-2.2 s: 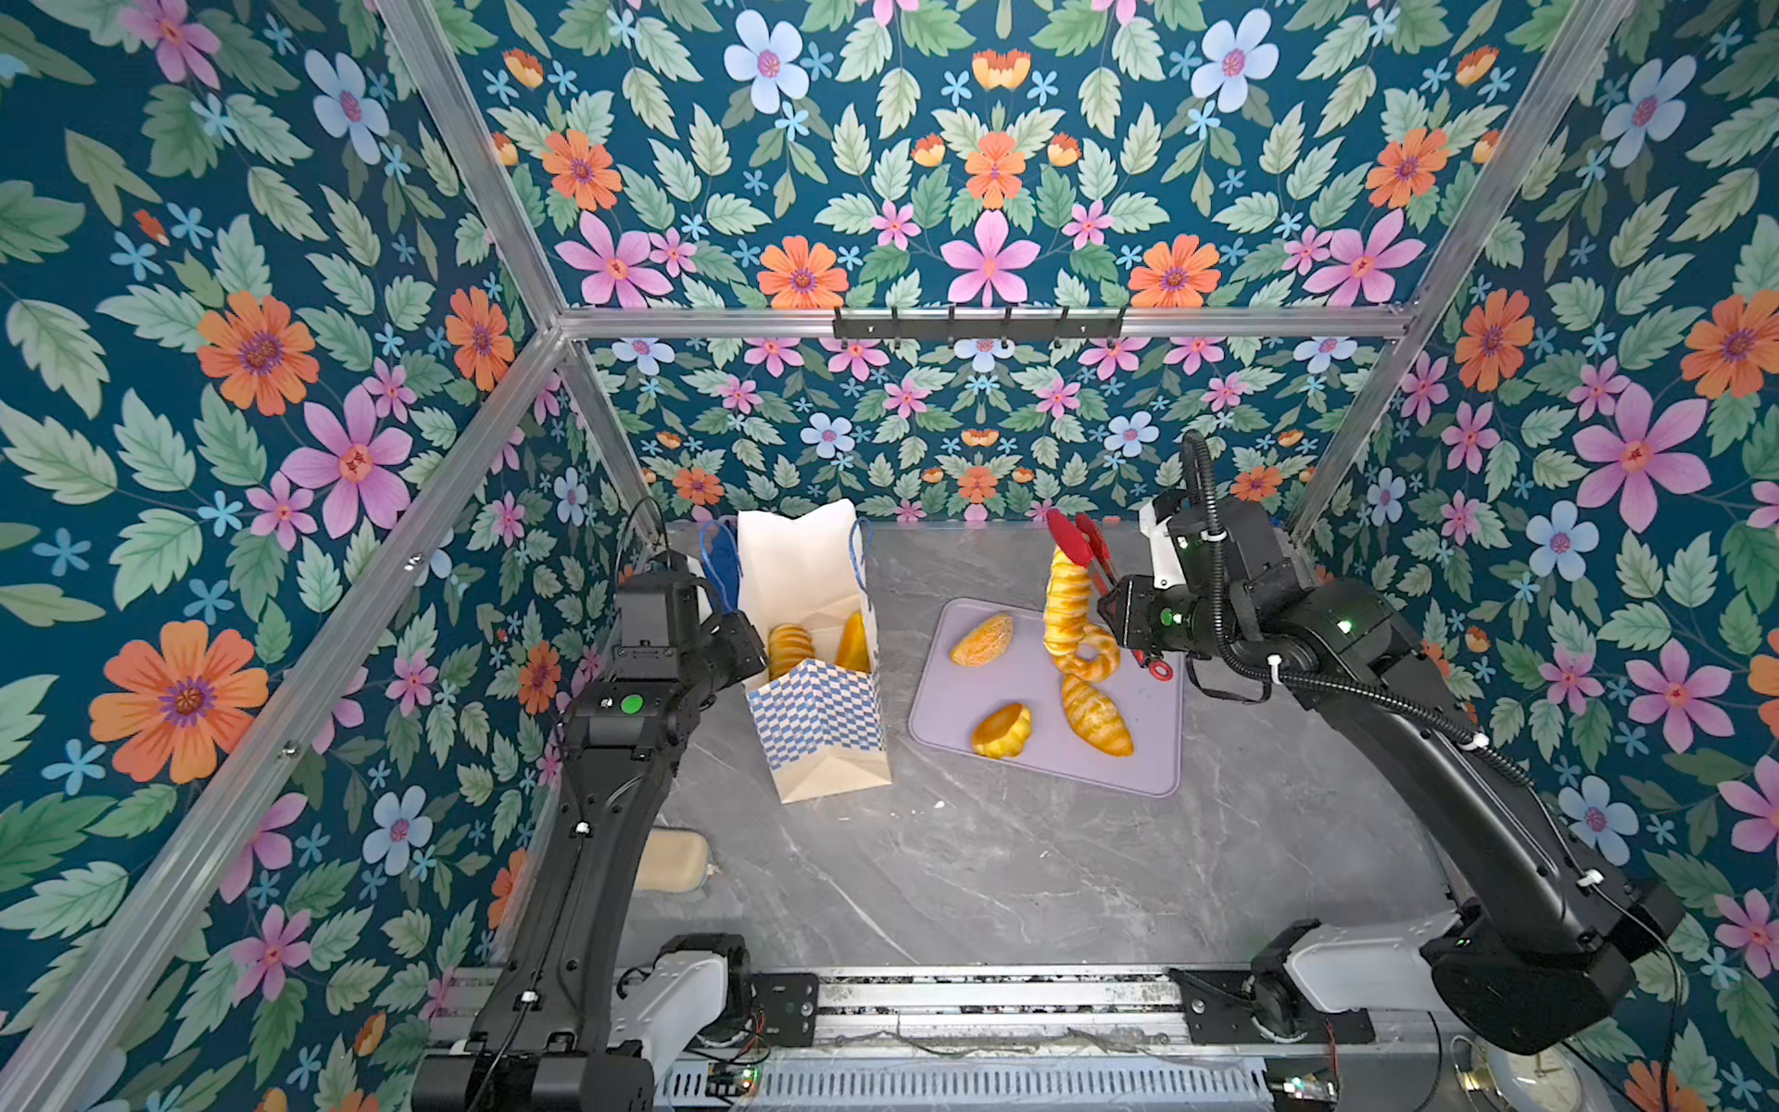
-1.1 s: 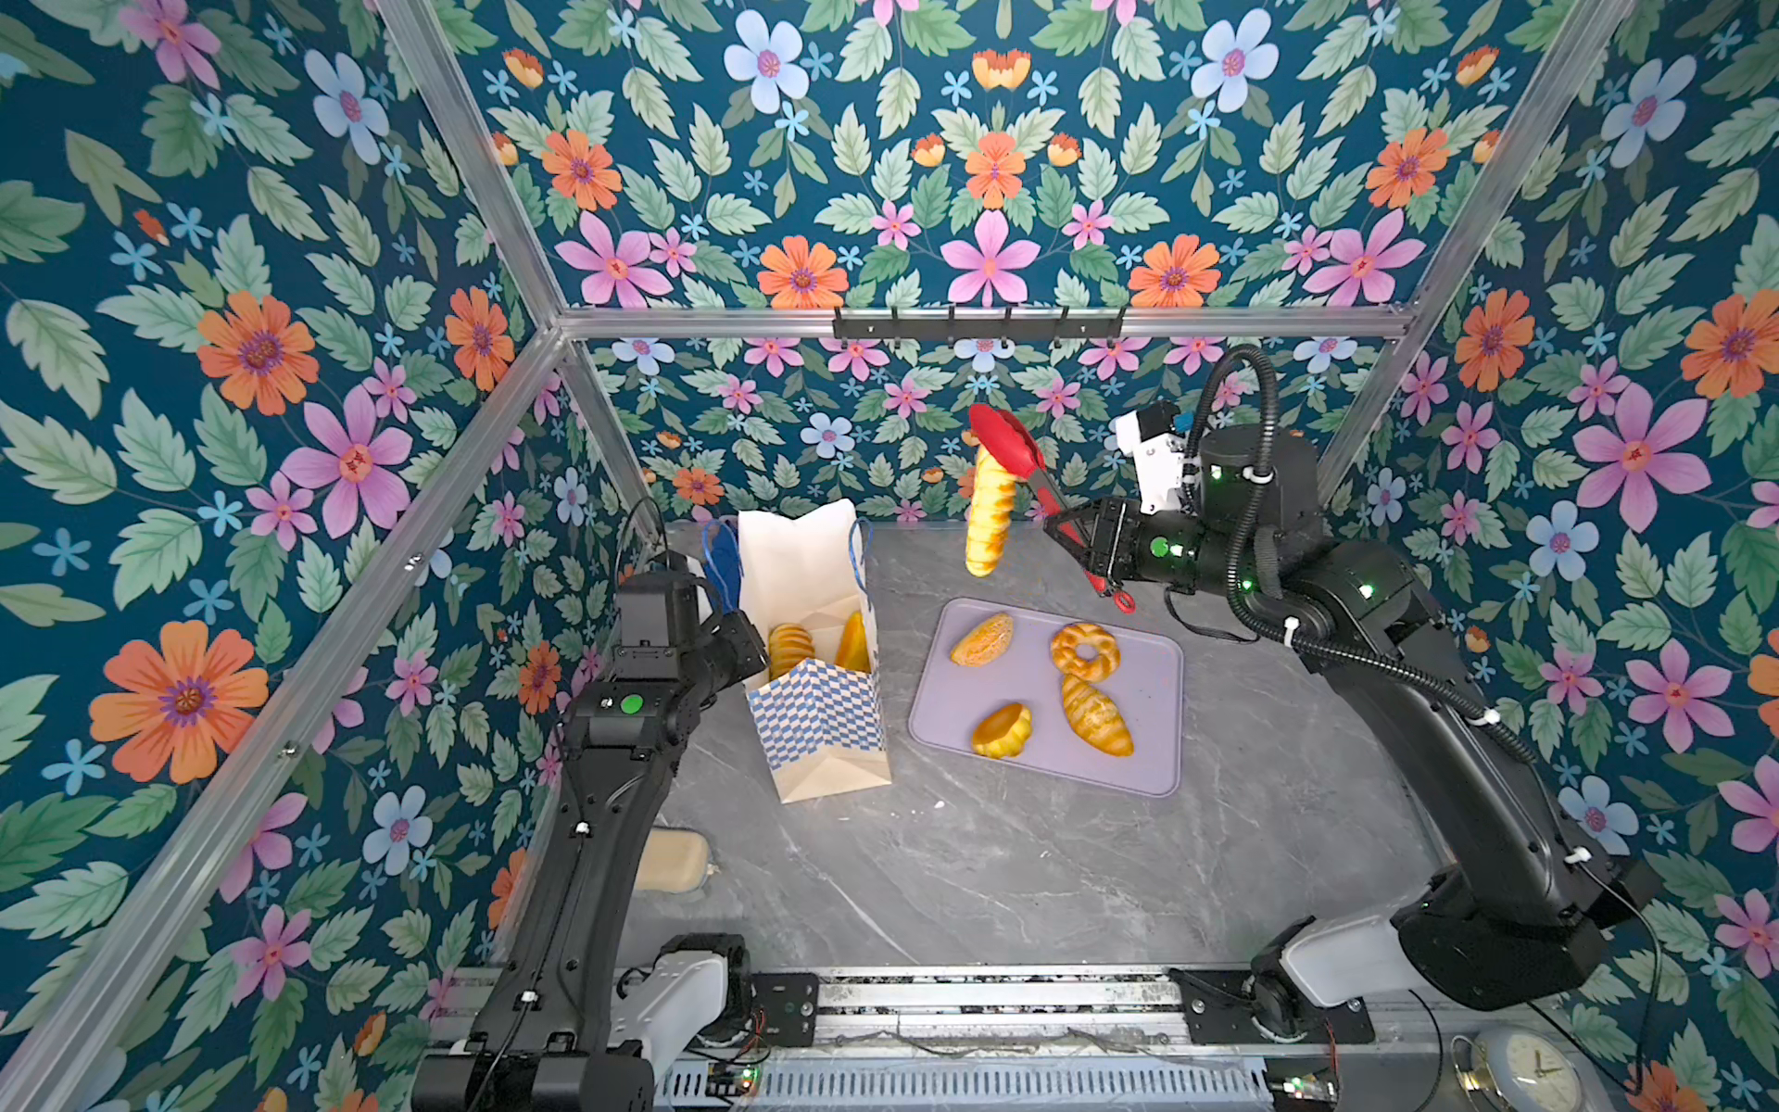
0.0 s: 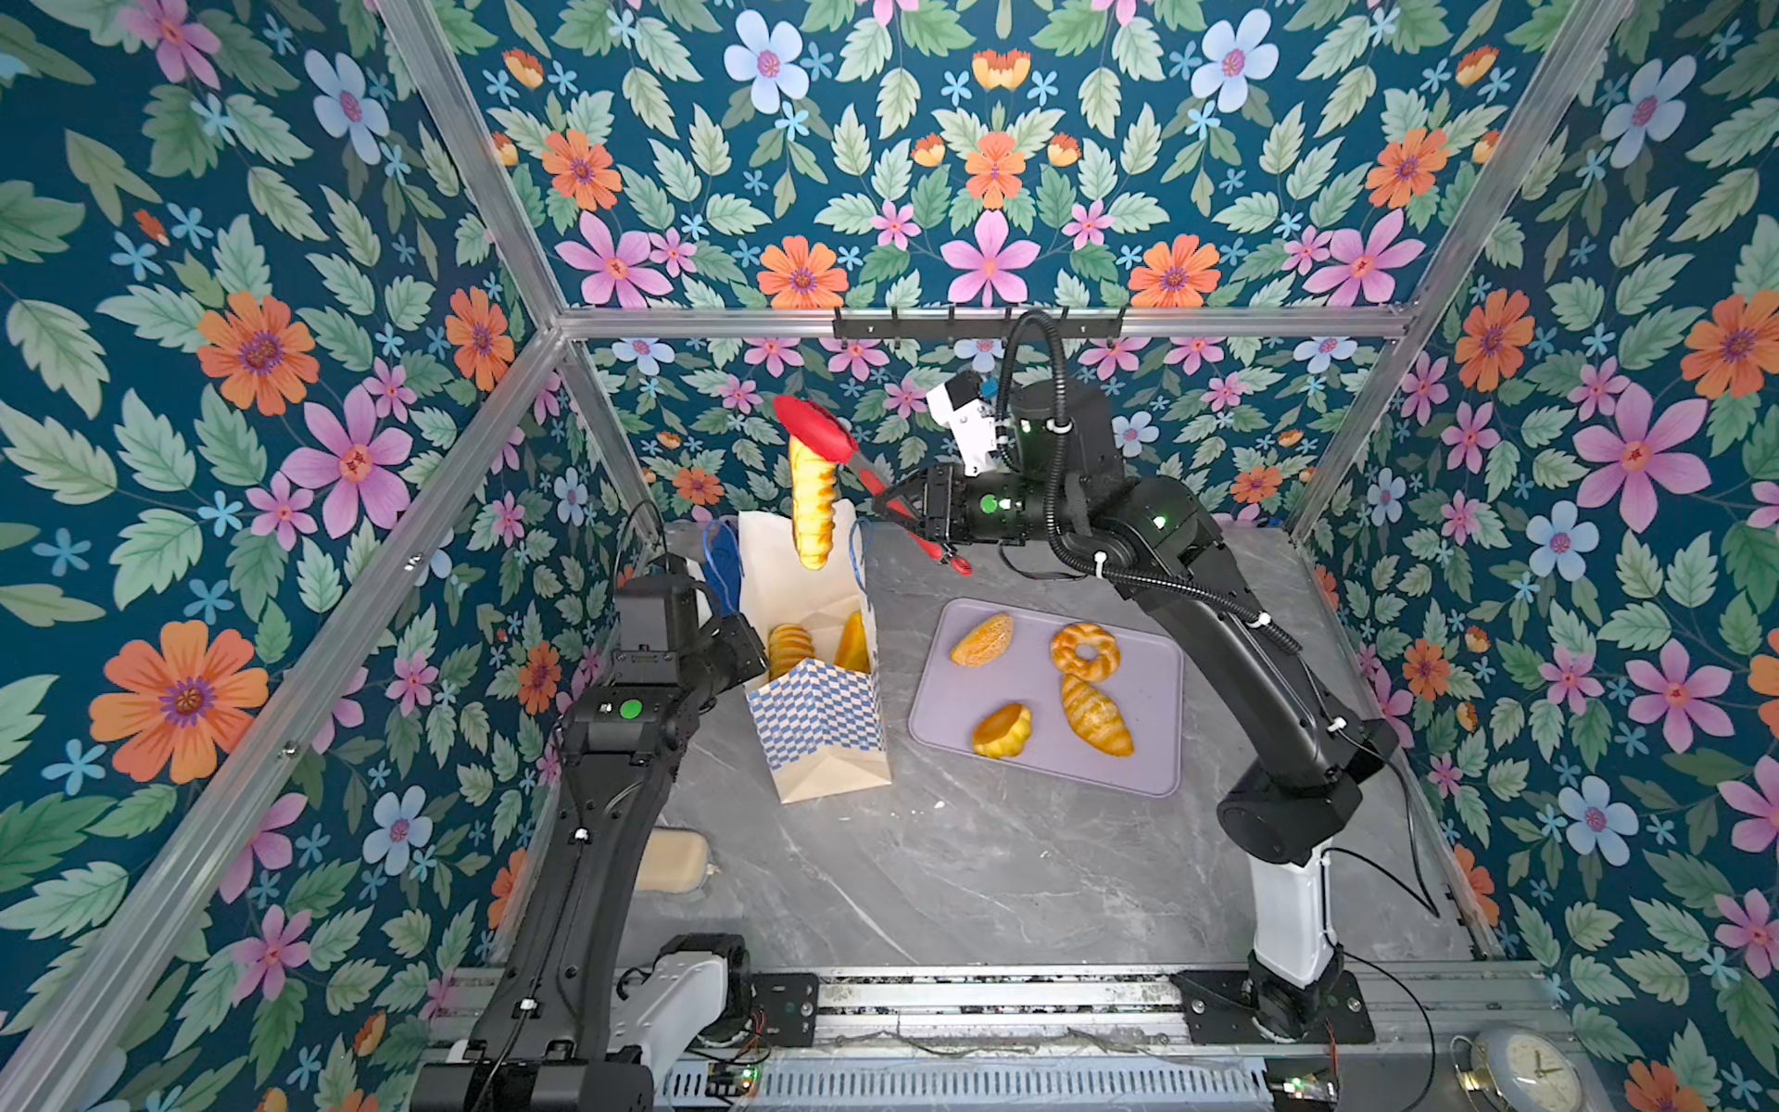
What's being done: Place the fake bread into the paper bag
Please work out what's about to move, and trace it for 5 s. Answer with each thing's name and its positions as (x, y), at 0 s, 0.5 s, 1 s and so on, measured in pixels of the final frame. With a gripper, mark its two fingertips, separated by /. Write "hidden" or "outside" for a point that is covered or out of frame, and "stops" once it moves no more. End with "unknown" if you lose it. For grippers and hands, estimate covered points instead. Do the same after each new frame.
long spiral bread: (812, 500) (818, 552) (823, 578) (823, 581) hidden hidden hidden hidden hidden hidden hidden
right gripper: (775, 400)/(789, 400) (774, 464)/(790, 463) (782, 491)/(806, 487) (800, 480)/(830, 475) (818, 458)/(847, 455) (837, 436)/(864, 434) (995, 489)/(1023, 486) (1034, 595)/(1056, 600) (1030, 673)/(1053, 682) (1021, 698)/(1049, 707) (1009, 702)/(1040, 714)

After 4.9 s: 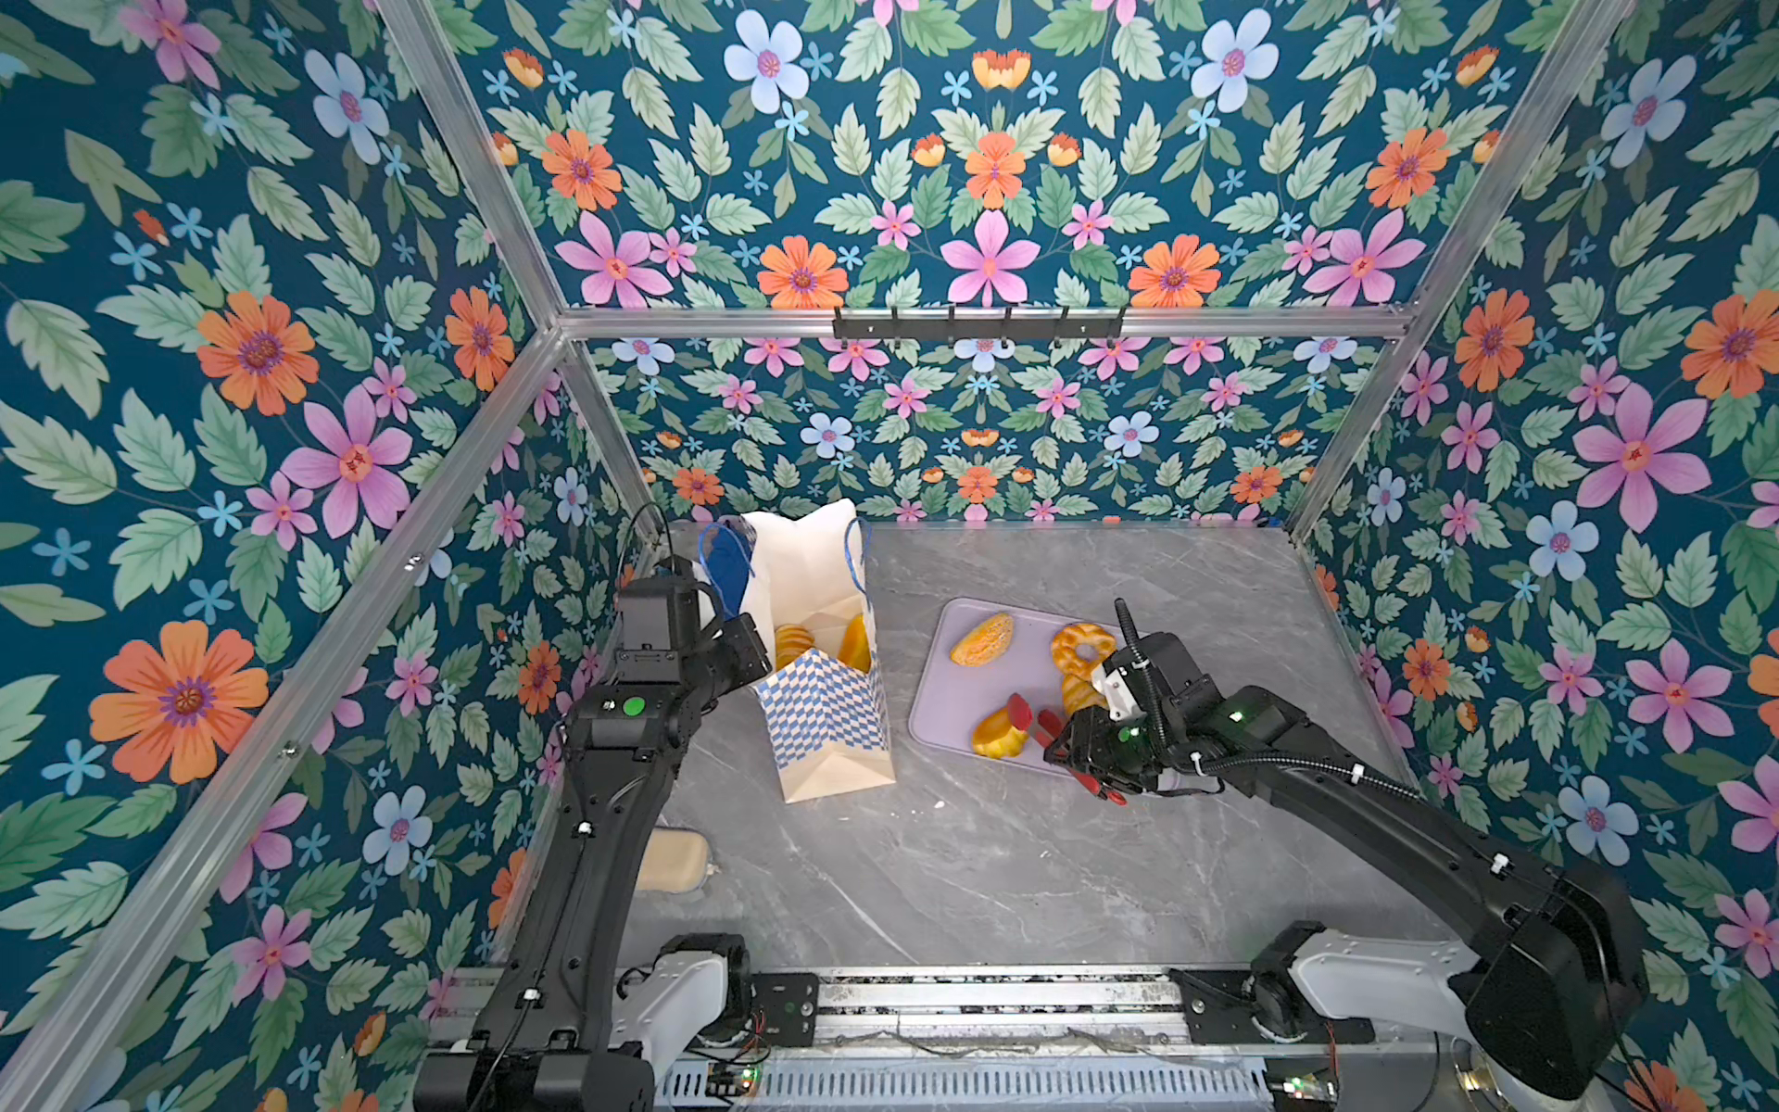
small ridged golden bun: (1001, 728) (1001, 729) (1003, 727) (1011, 707) (1016, 666) (1008, 609) (988, 550) (945, 509) (881, 489) (811, 503) (805, 539)
right gripper: (1012, 701)/(1042, 712) (1001, 707)/(1031, 717) (999, 704)/(1024, 713) (1005, 684)/(1029, 692) (1011, 642)/(1033, 648) (1003, 584)/(1026, 590) (985, 523)/(1009, 528) (942, 478)/(967, 484) (877, 456)/(903, 463) (802, 473)/(833, 475) (791, 515)/(824, 511)

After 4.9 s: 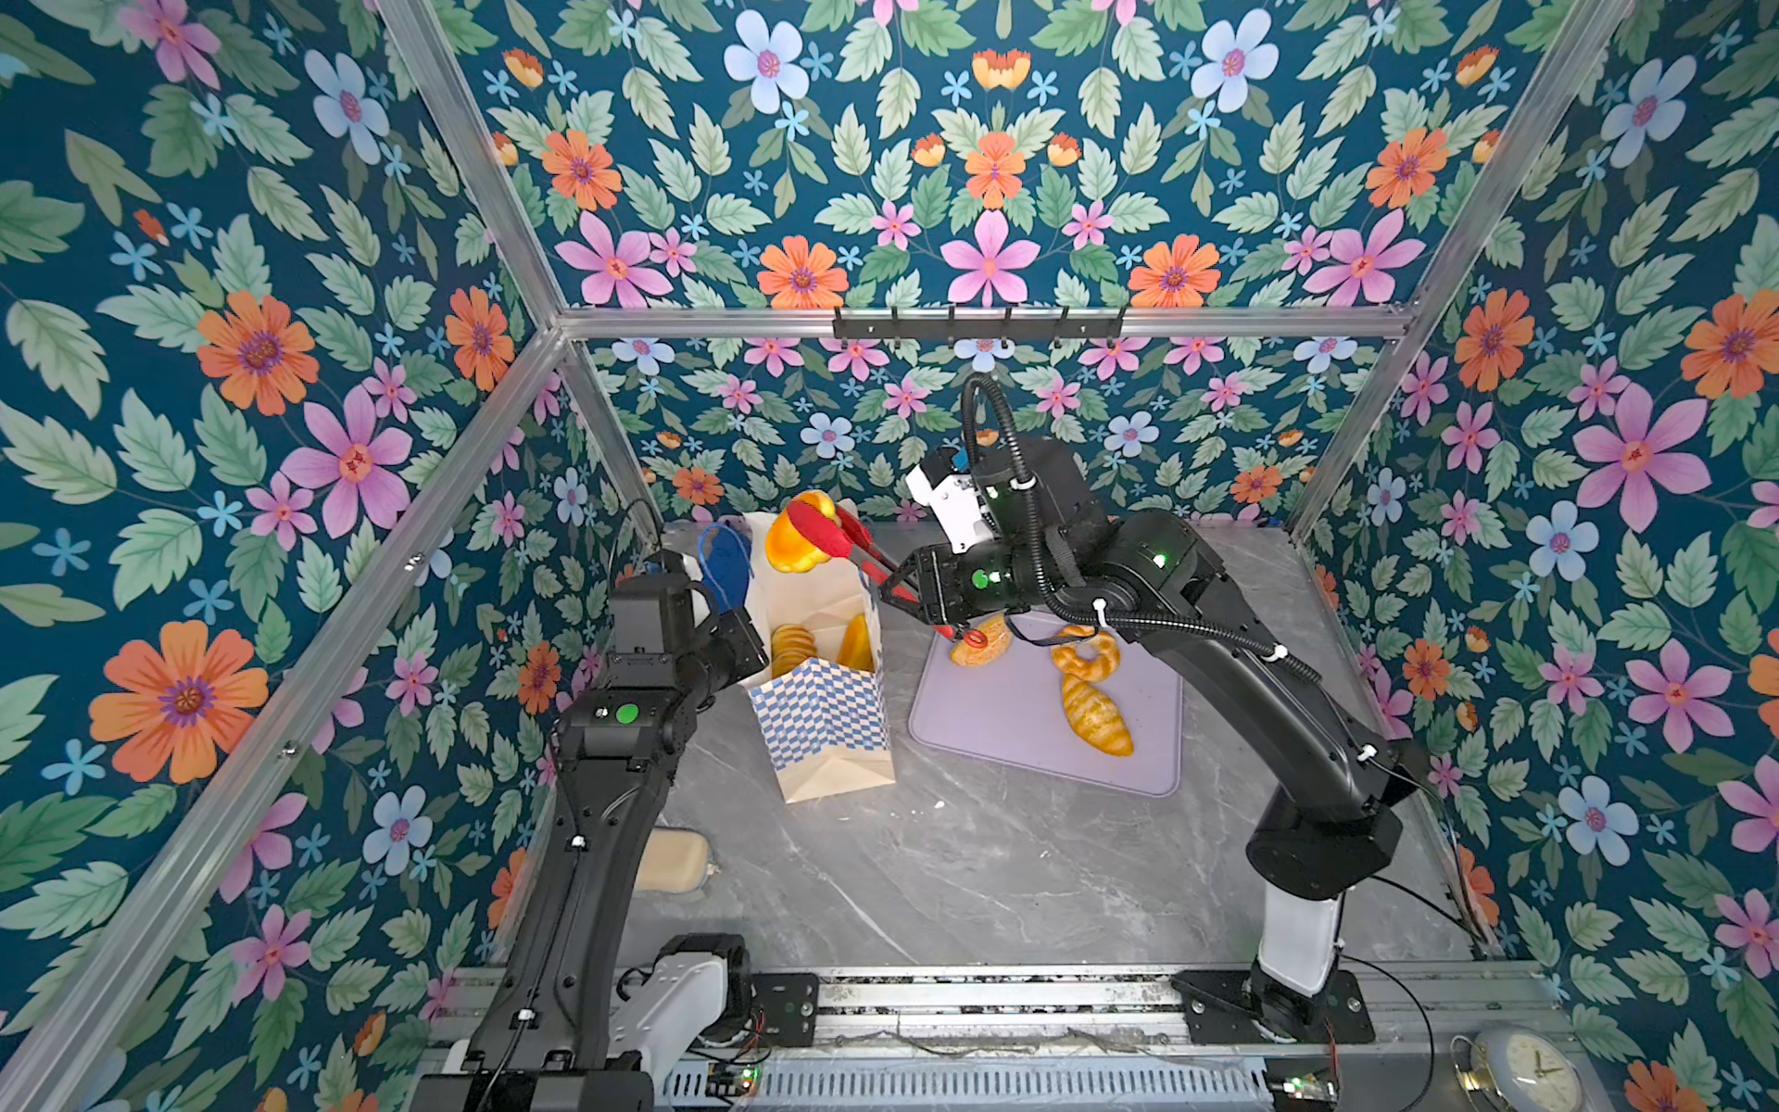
small ridged golden bun: (801, 531) (819, 558) (843, 569) hidden hidden hidden hidden hidden hidden hidden hidden
right gripper: (787, 506)/(820, 503) (805, 536)/(836, 529) (827, 544)/(860, 533) (820, 540)/(857, 531) (828, 498)/(861, 492) (950, 531)/(981, 529) (1057, 593)/(1085, 598) (1004, 613)/(1035, 626) (990, 606)/(1014, 635) (983, 609)/(1003, 633) (976, 601)/(998, 617)

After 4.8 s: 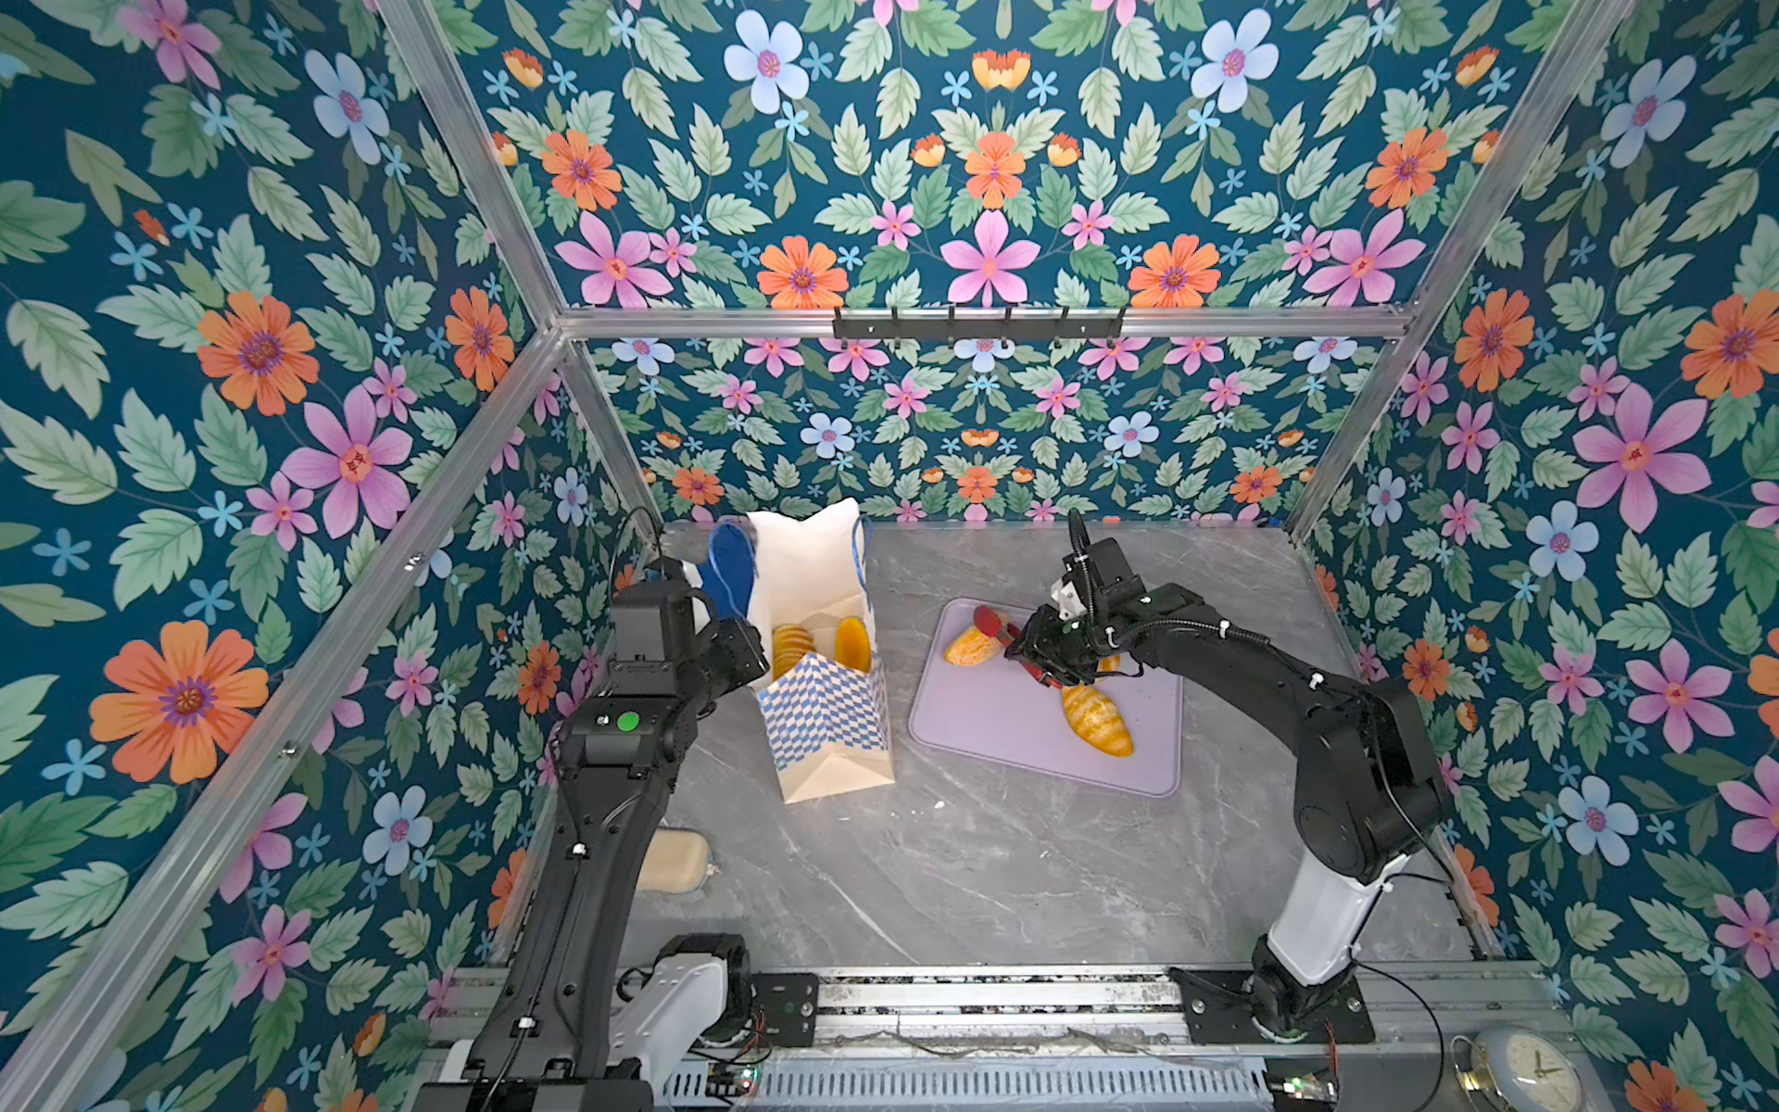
oval bread roll: (976, 642) (976, 620) (971, 571) (966, 521) (945, 492) (868, 488) (806, 506) (800, 544) (821, 576) (836, 586) (846, 586)
right gripper: (976, 609)/(998, 625) (976, 587)/(998, 600) (969, 535)/(1000, 546) (963, 483)/(1003, 492) (935, 457)/(983, 463) (847, 458)/(901, 451) (776, 483)/(828, 463) (766, 529)/(813, 503) (790, 562)/(835, 535) (804, 572)/(846, 544) (814, 572)/(854, 544)

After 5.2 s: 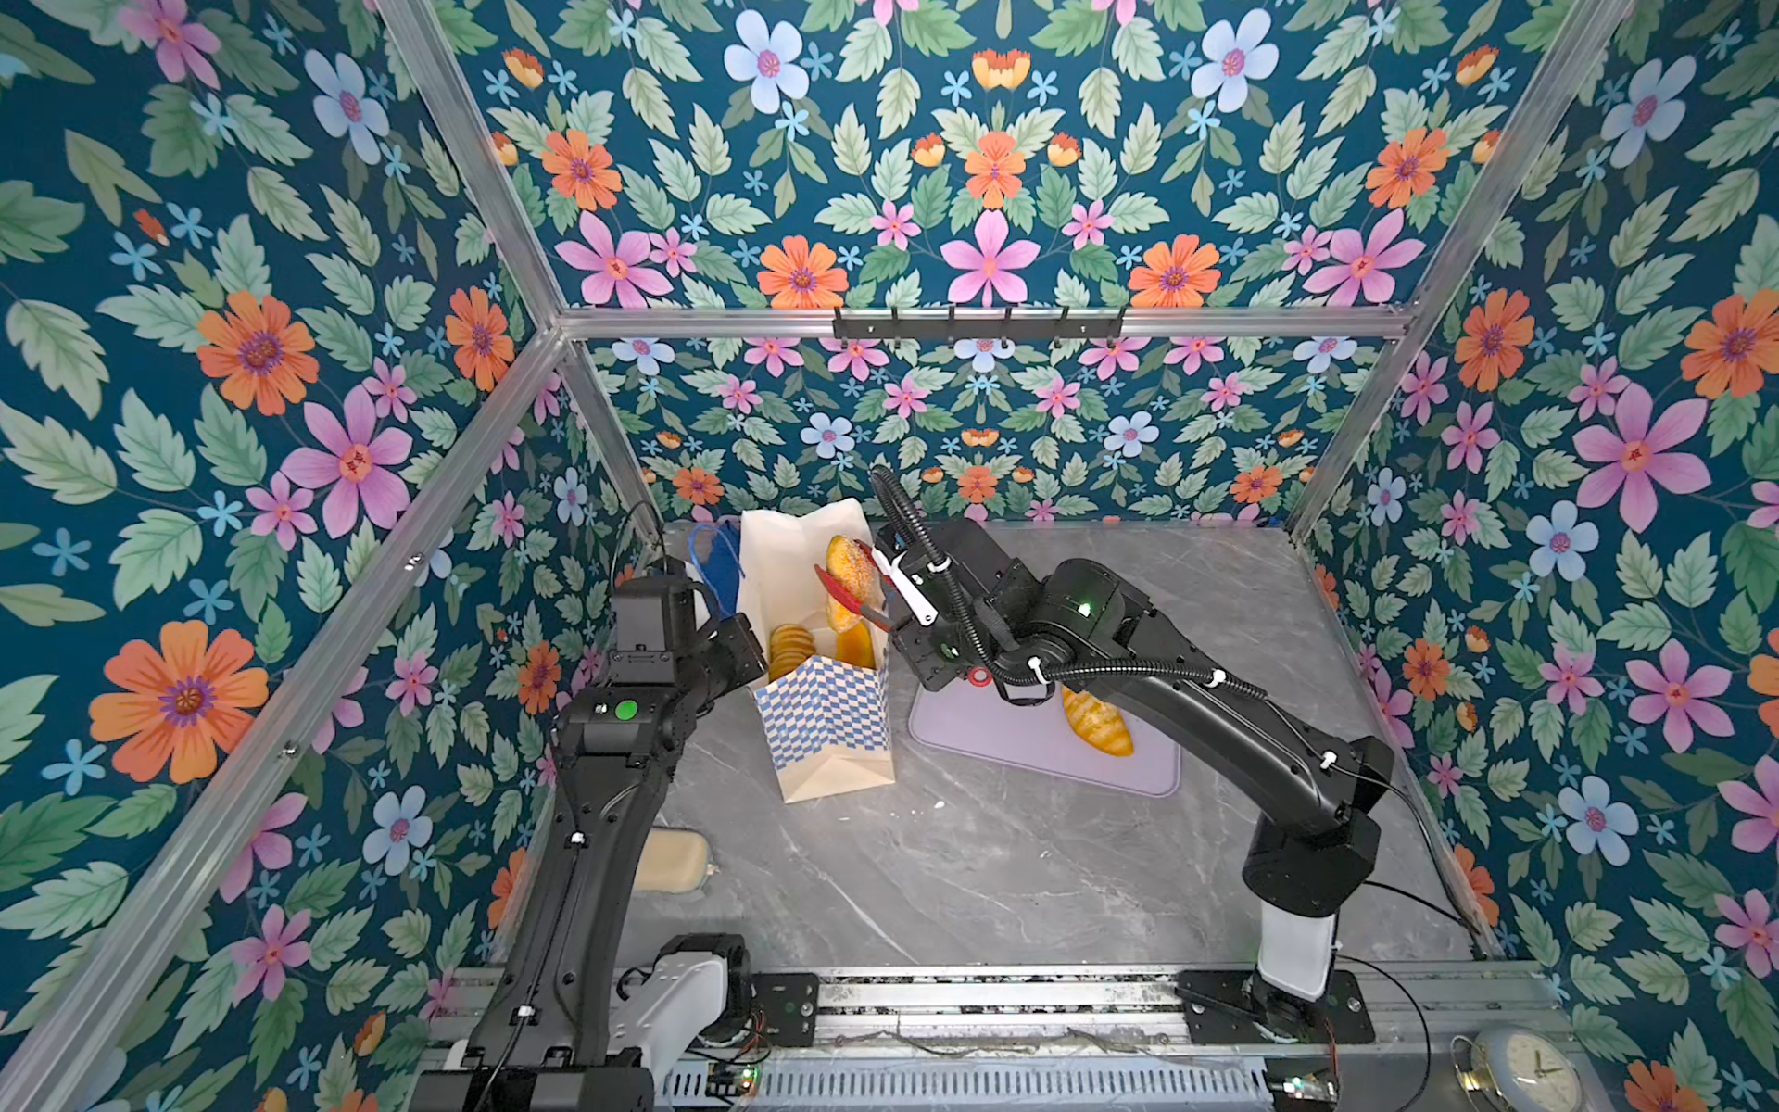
oval bread roll: (848, 584) (820, 639) stops
right gripper: (817, 570)/(856, 542) (817, 559)/(864, 531) (821, 526)/(864, 500) (844, 494)/(886, 467) (1004, 500)/(1048, 495) (1116, 589)/(1153, 599) (1109, 622)/(1143, 636) (1097, 633)/(1129, 644) stops

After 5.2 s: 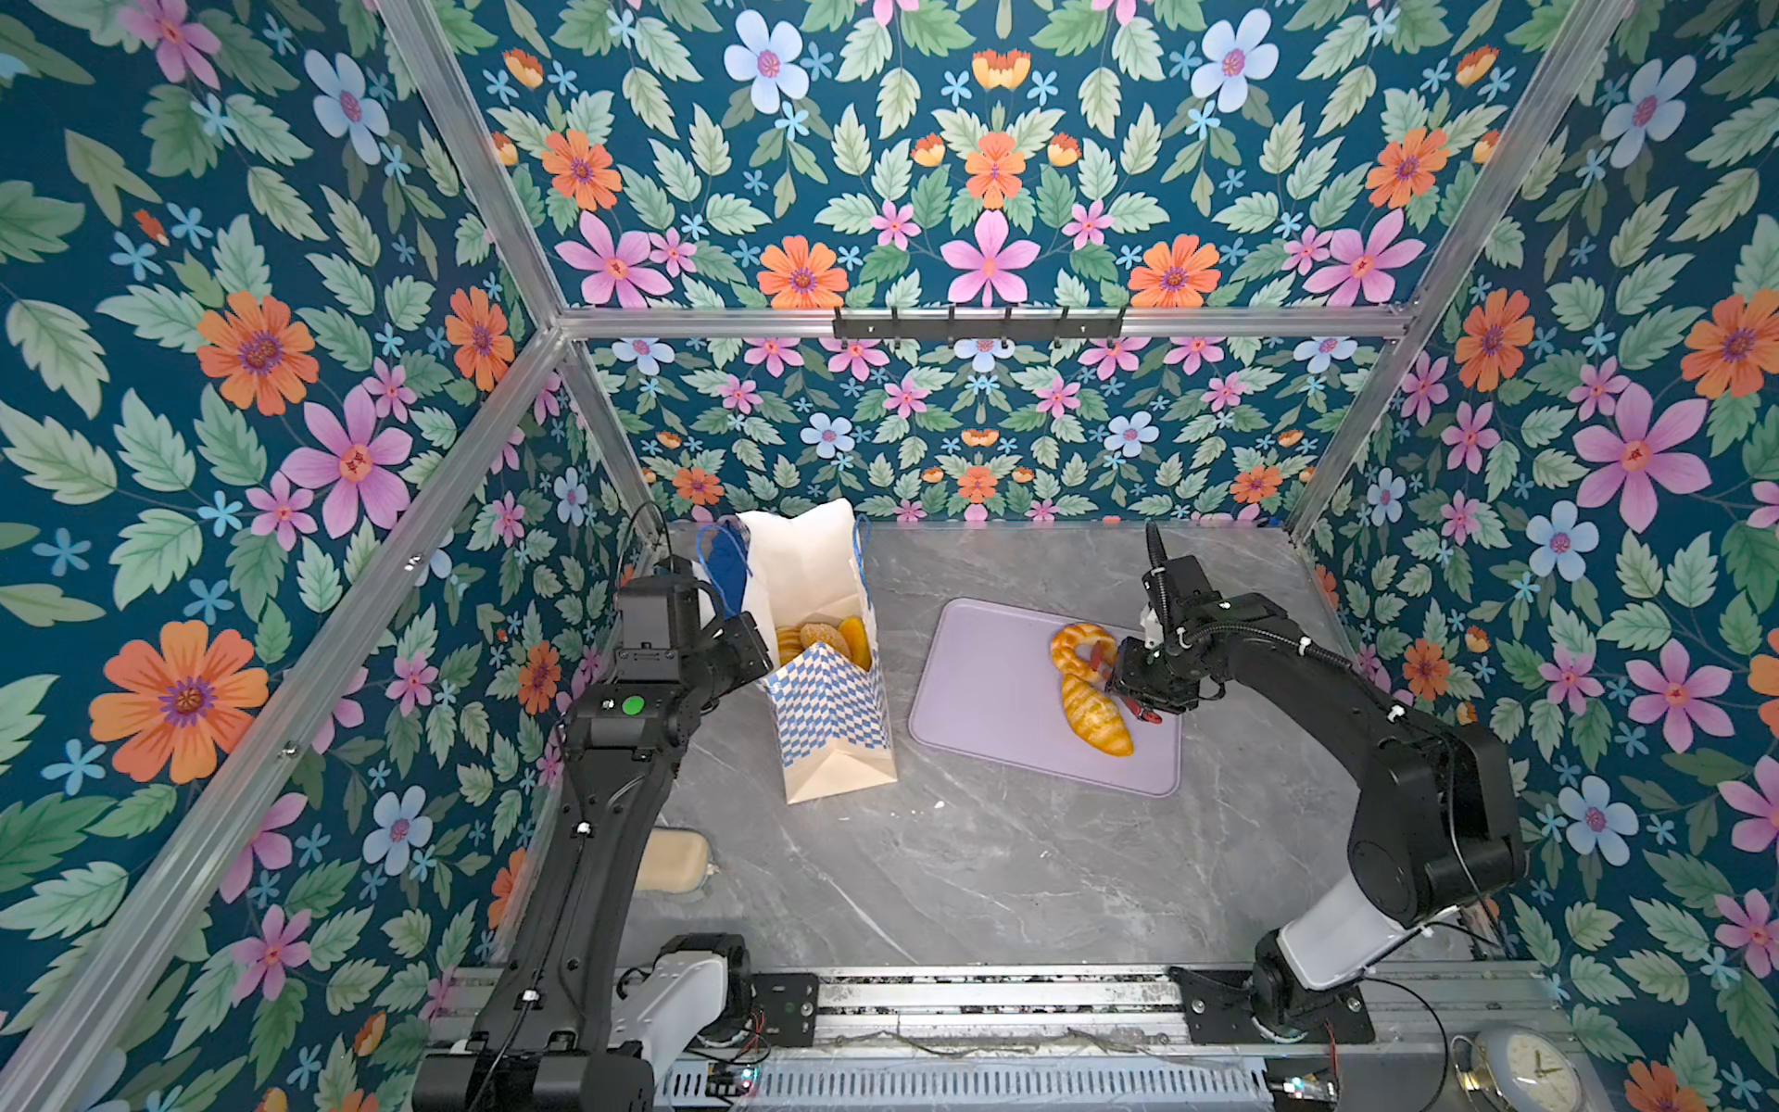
ring-shaped bread: (1084, 651) (1078, 651) (1077, 631) (1072, 608) (1062, 577) (1050, 550) (1031, 523) (993, 504) (948, 489) (864, 491) (806, 489)
right gripper: (1092, 645)/(1115, 648) (1090, 645)/(1109, 645) (1090, 624)/(1109, 626) (1086, 599)/(1105, 602) (1076, 567)/(1096, 569) (1066, 537)/(1087, 541) (1049, 511)/(1072, 517) (1012, 491)/(1037, 494) (967, 473)/(995, 473) (882, 470)/(911, 466) (823, 467)/(853, 461)

